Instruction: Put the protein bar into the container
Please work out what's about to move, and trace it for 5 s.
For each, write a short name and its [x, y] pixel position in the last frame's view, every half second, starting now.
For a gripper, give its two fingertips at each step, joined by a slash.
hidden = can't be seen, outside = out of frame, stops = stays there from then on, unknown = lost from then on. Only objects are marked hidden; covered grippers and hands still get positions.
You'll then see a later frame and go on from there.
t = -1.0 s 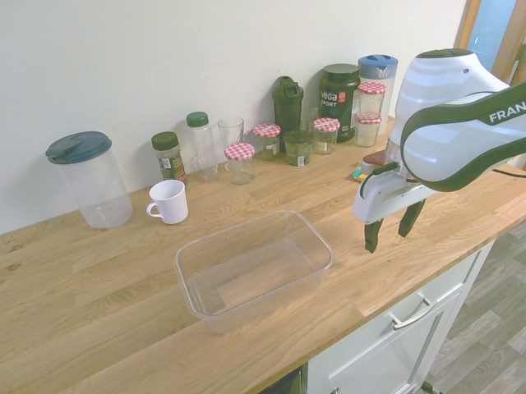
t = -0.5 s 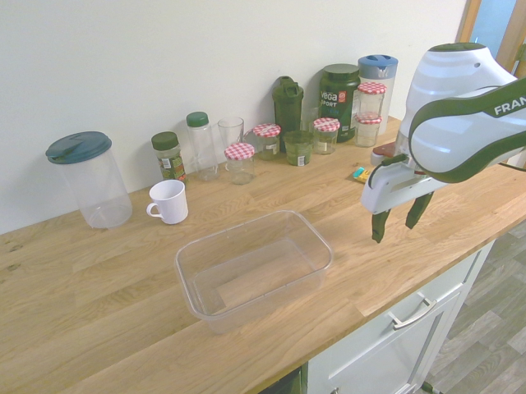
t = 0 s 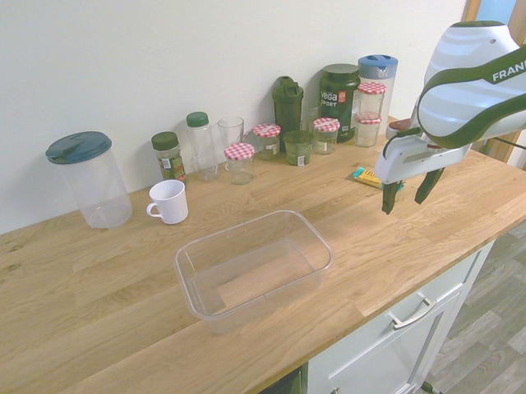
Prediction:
Franka robot gripper: [386, 213]/[418, 203] [387, 186]/[417, 178] [382, 184]/[409, 176] [375, 187]/[400, 179] [371, 184]/[396, 174] [367, 183]/[389, 171] [364, 185]/[383, 170] [362, 188]/[380, 171] [362, 188]/[379, 172] [366, 186]/[376, 175] [366, 185]/[376, 176]

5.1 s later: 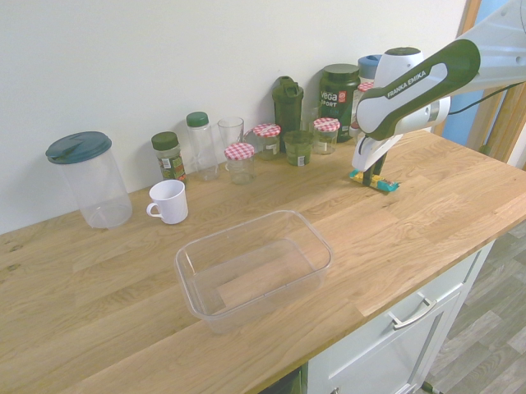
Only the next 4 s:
yellow and teal protein bar: [374, 181] [385, 174] [378, 183] [351, 215] [326, 226] [302, 237] [292, 246] [289, 255] [287, 264]
Franka robot gripper: [367, 185]/[376, 176] [377, 178]/[386, 169] [369, 189]/[379, 178] [341, 222]/[352, 208] [315, 233]/[327, 219] [290, 244]/[301, 229] [282, 242]/[299, 224] [283, 233]/[308, 211] [285, 224]/[316, 198]

